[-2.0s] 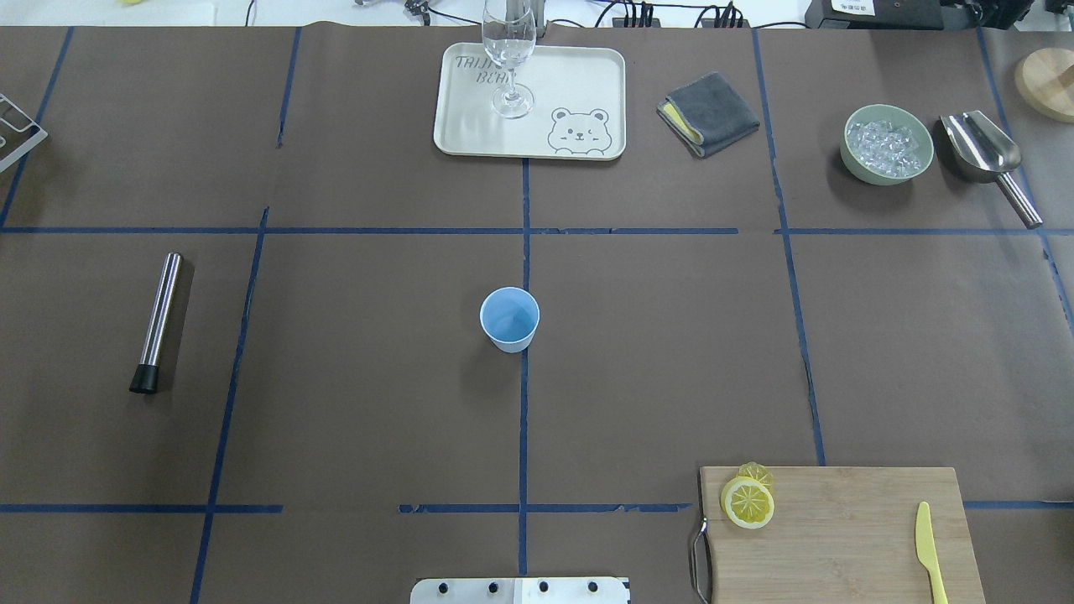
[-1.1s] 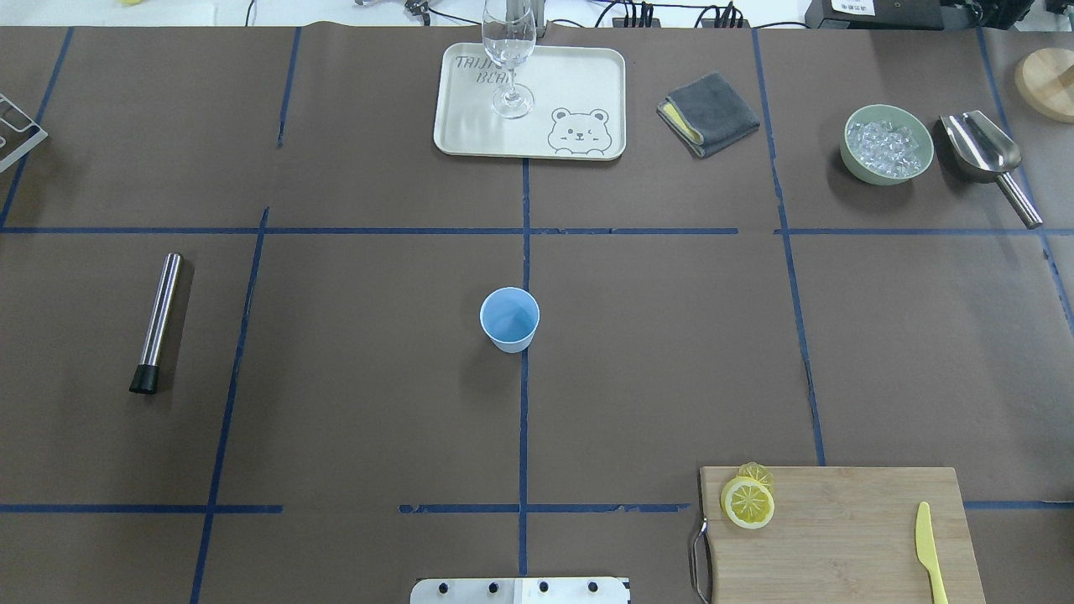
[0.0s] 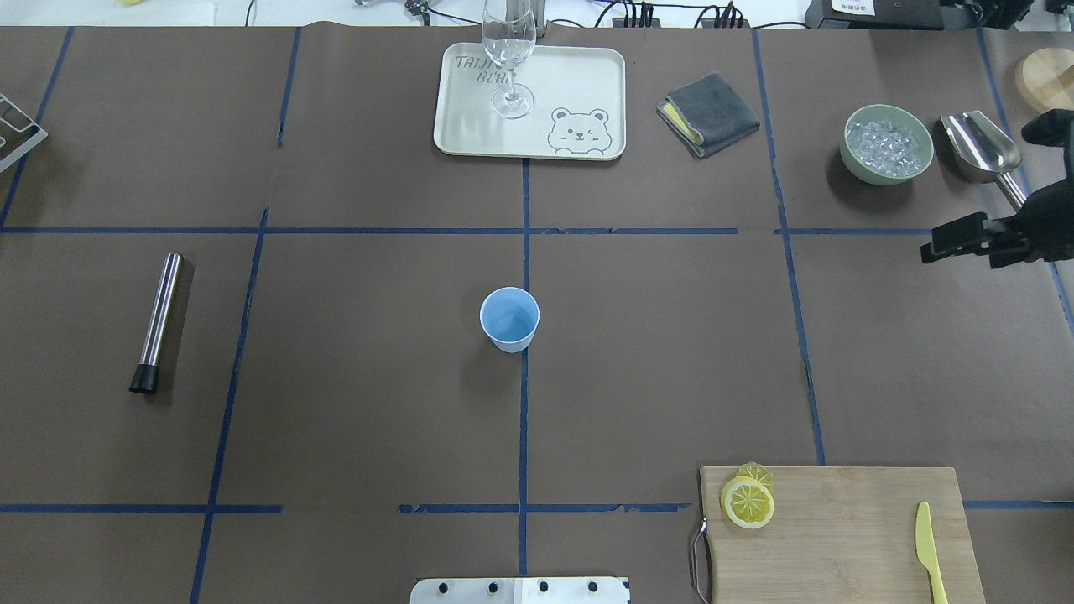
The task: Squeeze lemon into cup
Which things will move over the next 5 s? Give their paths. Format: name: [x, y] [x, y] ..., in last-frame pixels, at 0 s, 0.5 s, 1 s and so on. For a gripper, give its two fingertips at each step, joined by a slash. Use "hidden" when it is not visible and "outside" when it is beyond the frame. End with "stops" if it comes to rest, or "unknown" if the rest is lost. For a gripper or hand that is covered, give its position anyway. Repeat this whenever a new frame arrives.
robot's left gripper: outside outside/[9, 168] stops
robot's right gripper: [924, 256]/[988, 260] [815, 350]/[881, 359] [733, 451]/[800, 456] [706, 490]/[775, 491] [709, 493]/[778, 494] [714, 496]/[782, 497] [712, 501]/[781, 501] [714, 502]/[776, 502] [721, 502]/[768, 502] stops

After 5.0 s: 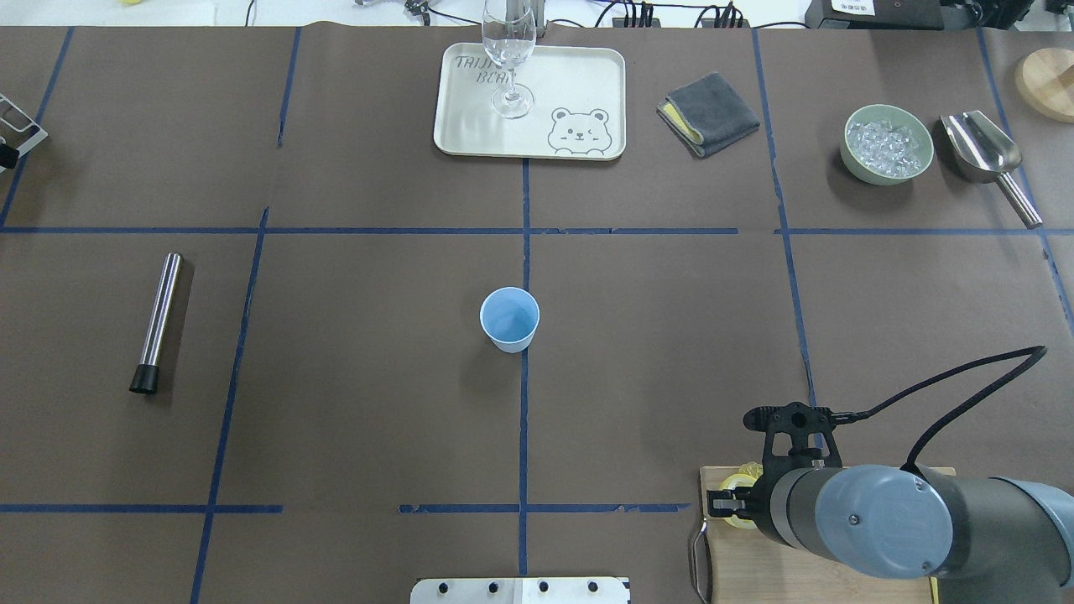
lemon slice: [748, 498] [753, 483] [752, 443] [673, 378] [584, 326] [530, 318] [511, 321] stops
robot's left gripper: outside/[12, 160] outside/[12, 161] outside/[13, 162] outside/[44, 181] outside/[54, 188] outside/[55, 191] outside/[55, 192] outside/[54, 193] [16, 206]/[77, 212] [37, 253]/[110, 257] [99, 284]/[166, 291]
robot's right gripper: [723, 500]/[766, 500] [731, 490]/[776, 491] [732, 437]/[777, 444] [653, 359]/[699, 369] [543, 304]/[588, 315] [495, 297]/[538, 307] [489, 309]/[534, 319] [476, 300]/[538, 313] [512, 269]/[579, 282] [656, 225]/[727, 226] [822, 193]/[892, 185]

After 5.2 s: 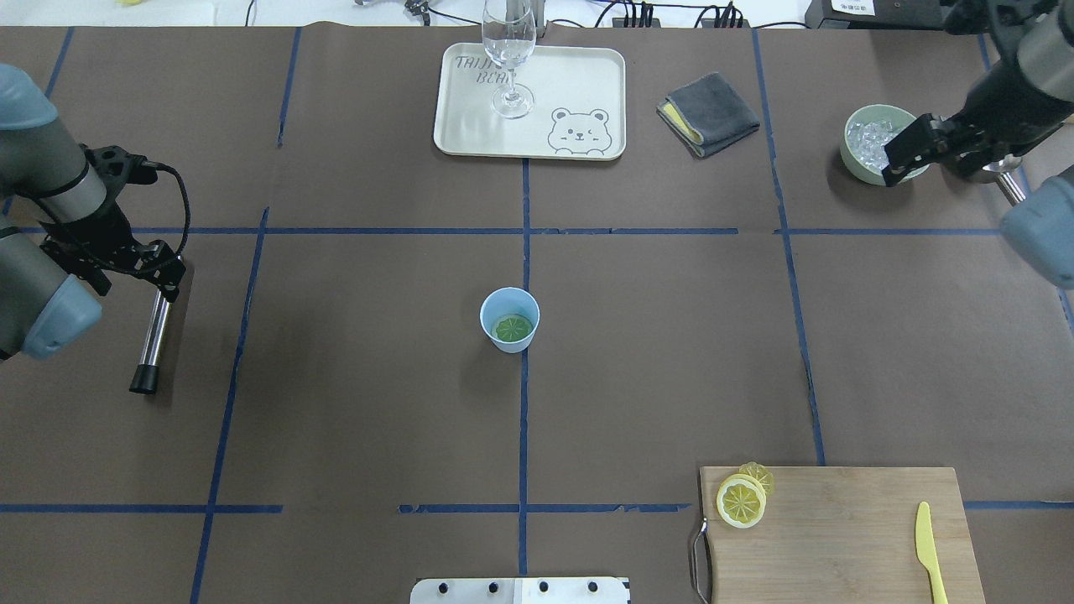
steel muddler with black tip: [158, 324] [158, 324] [158, 324] [158, 324] [155, 319] [156, 257] [164, 182] [266, 159] [314, 138] [356, 170] [415, 216]
robot's left gripper: [110, 291]/[173, 298] [140, 304]/[199, 312] [143, 306]/[197, 314] [142, 303]/[187, 310] [155, 301]/[173, 303] [152, 258]/[172, 261] [162, 158]/[184, 165] [269, 143]/[292, 151] [300, 103]/[325, 109] [339, 155]/[363, 157] [403, 202]/[426, 202]
robot's right gripper: [892, 179]/[962, 171] [960, 170]/[1028, 163] [966, 165]/[1034, 158] [964, 162]/[1032, 155] [964, 161]/[1032, 154] [971, 163]/[1040, 157] [1013, 175]/outside outside outside outside outside

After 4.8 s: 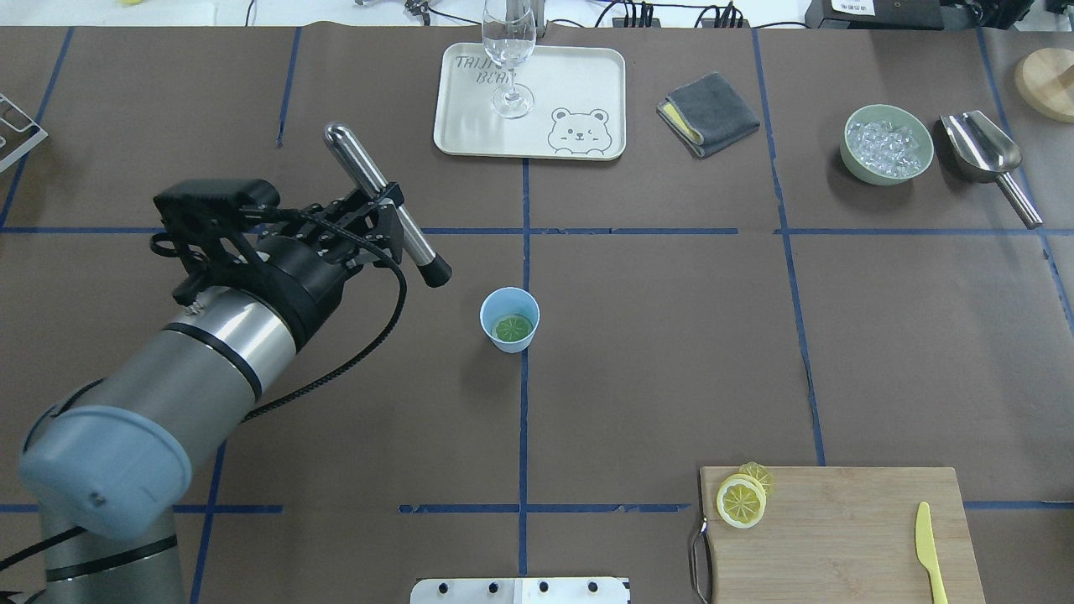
steel muddler with black tip: [389, 206] [456, 232] [480, 241] [489, 249] [493, 262] [496, 275] [501, 281] [492, 215] [400, 195] [268, 198] [184, 257]
robot's left gripper: [373, 188]/[397, 189] [446, 217]/[468, 219] [468, 221]/[492, 226] [478, 230]/[501, 235] [480, 241]/[501, 245] [484, 258]/[504, 263] [493, 267]/[513, 272] [483, 196]/[505, 203] [399, 163]/[421, 171] [254, 169]/[274, 176] [170, 233]/[192, 237]

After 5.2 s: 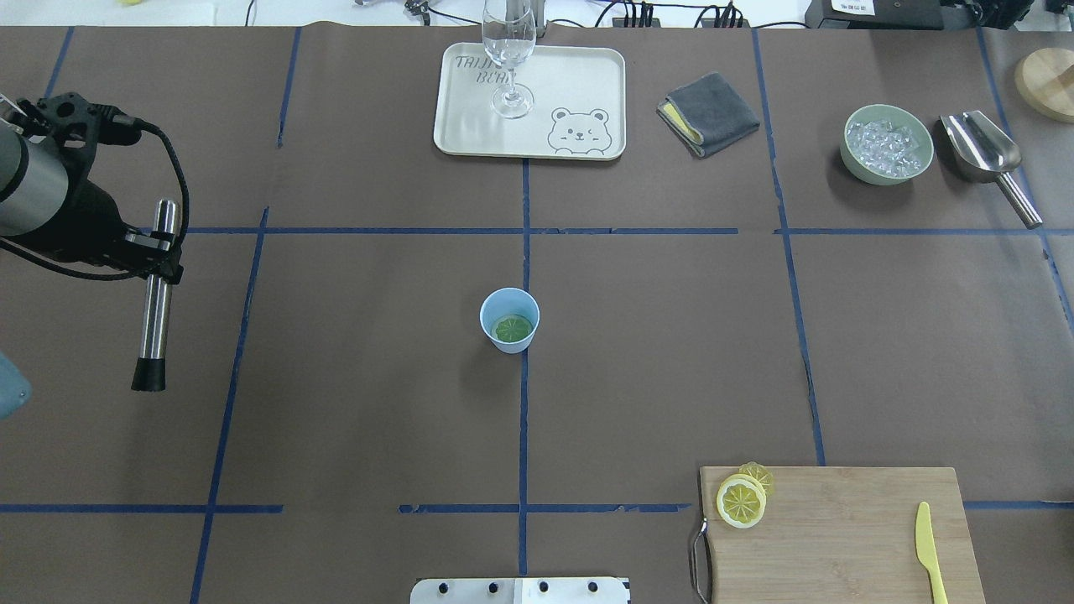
steel muddler with black tip: [158, 297] [154, 340] [162, 349] [175, 338] [181, 334] stops
robot's left gripper: [156, 275]/[178, 278] [153, 332]/[174, 333] [158, 330]/[179, 331] [177, 316]/[196, 317] [168, 309]/[202, 311] [110, 239]/[175, 239] outside/[22, 165] outside outside outside outside

